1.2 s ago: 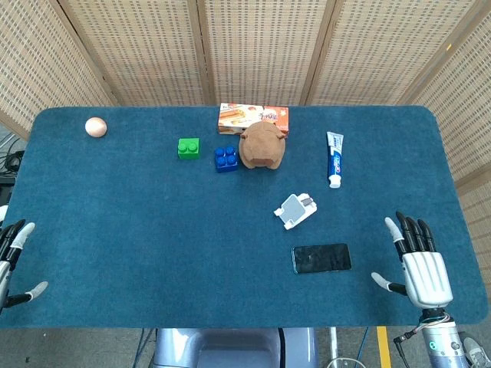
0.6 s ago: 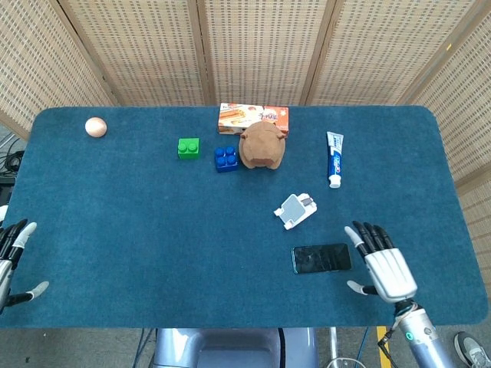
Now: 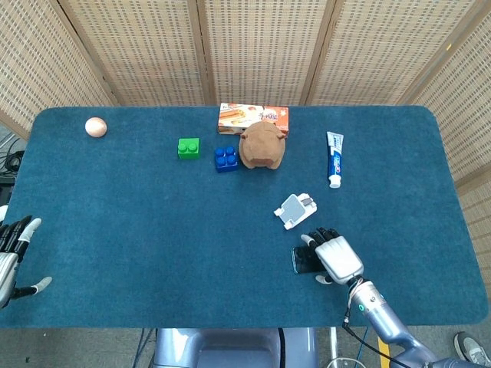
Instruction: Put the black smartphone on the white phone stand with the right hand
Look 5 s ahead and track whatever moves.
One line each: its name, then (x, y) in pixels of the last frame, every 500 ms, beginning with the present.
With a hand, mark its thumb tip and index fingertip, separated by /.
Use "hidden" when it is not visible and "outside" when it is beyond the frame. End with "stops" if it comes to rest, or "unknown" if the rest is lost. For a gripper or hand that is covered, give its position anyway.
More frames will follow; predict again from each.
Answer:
black smartphone: (321, 258) (321, 258) (321, 258) (320, 258) (319, 261) (320, 254) (318, 218) (312, 202) (307, 199) (304, 200) (299, 203)
right robot hand: (317, 278)/(302, 236) (323, 274)/(309, 238) (328, 273)/(314, 239) (328, 273)/(315, 241) (327, 275)/(313, 244) (330, 267)/(312, 236) (325, 231)/(303, 205) (321, 213)/(294, 193) (319, 209)/(291, 189) (318, 208)/(288, 190) (315, 209)/(284, 193)

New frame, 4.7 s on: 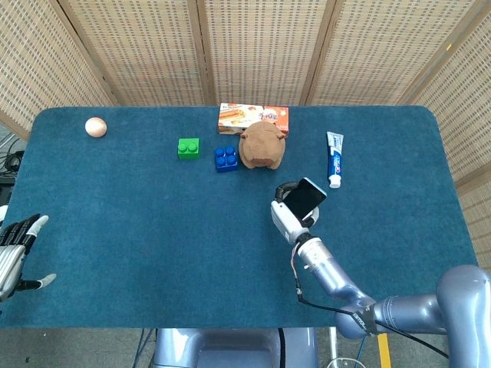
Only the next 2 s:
black smartphone: (302, 201) (298, 204) (293, 207) (292, 211) (290, 207)
right robot hand: (317, 209)/(286, 192) (315, 209)/(282, 194) (311, 212)/(279, 198) (309, 216)/(277, 203) (307, 216)/(271, 203)

